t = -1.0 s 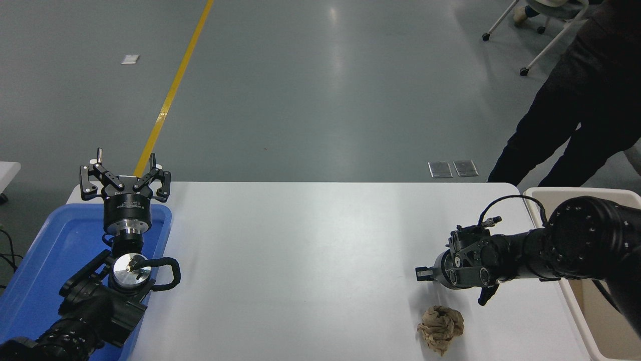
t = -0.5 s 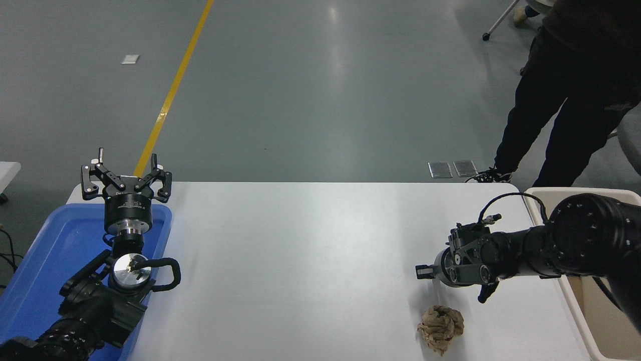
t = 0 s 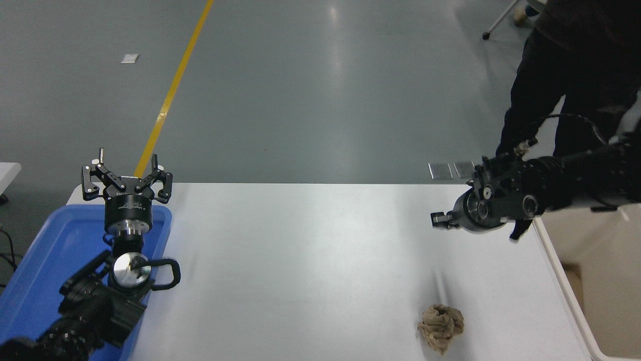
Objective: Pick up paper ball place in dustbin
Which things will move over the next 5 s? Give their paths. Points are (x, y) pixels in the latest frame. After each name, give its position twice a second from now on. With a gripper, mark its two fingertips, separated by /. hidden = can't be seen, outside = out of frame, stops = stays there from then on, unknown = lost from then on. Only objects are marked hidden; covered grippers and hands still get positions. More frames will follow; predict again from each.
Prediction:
crumpled brown paper ball: (441, 328) (441, 328) (441, 328) (441, 328) (441, 328) (441, 328) (440, 327) (438, 324) (450, 307) (489, 230) (514, 168)
robot's right gripper: (435, 231)/(471, 227) (473, 136)/(526, 136) (478, 150)/(537, 145) (463, 236)/(516, 233) (434, 304)/(479, 304) (422, 321)/(464, 321) (421, 327)/(457, 326) (429, 326)/(439, 325) (443, 317)/(443, 317) (488, 230)/(488, 230) (533, 156)/(533, 156)

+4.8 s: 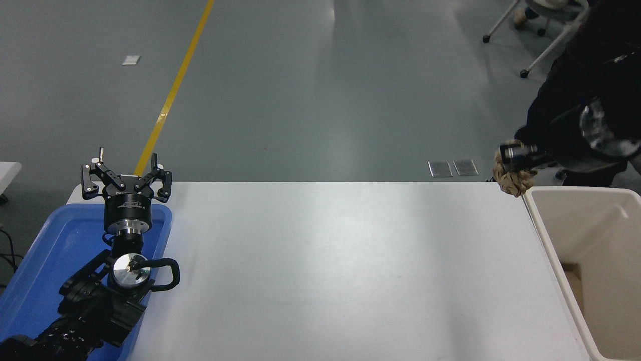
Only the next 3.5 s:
crumpled brown paper ball: (514, 168) hidden hidden hidden (619, 289) hidden hidden hidden
robot's right gripper: (516, 168)/(516, 168) (568, 133)/(568, 133) outside outside (620, 279)/(640, 290) (608, 264)/outside (615, 187)/outside (478, 162)/(528, 161)

